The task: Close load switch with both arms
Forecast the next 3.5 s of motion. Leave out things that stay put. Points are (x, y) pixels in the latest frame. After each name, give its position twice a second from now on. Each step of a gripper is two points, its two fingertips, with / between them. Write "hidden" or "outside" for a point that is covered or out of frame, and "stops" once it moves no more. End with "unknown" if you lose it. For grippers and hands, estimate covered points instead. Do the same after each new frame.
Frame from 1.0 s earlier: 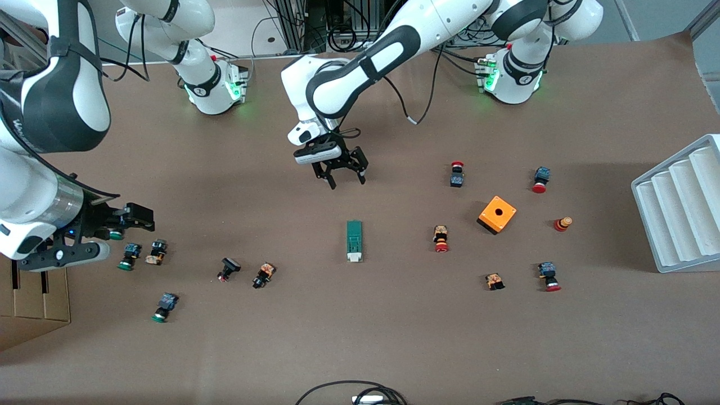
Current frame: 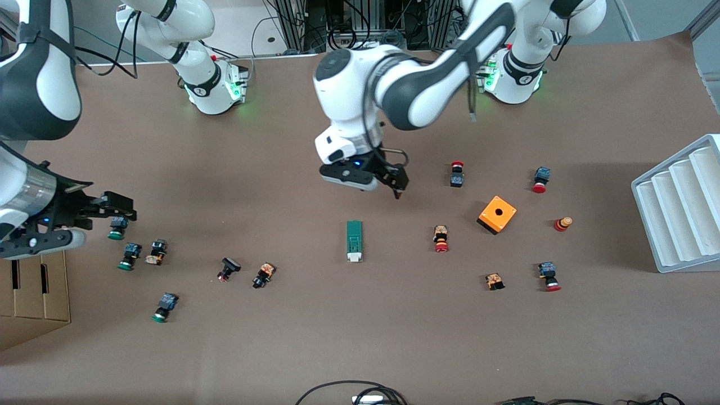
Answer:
robot's left gripper: (365, 189)/(397, 196) (402, 196)/(440, 206) (480, 204)/(525, 207) (543, 214)/(589, 215) (576, 186)/(623, 188) (578, 180)/(623, 179) stops
robot's right gripper: (94, 225)/(134, 217) (70, 212)/(111, 207) (45, 194)/(87, 189) (57, 200)/(97, 196) (77, 207)/(115, 203) stops

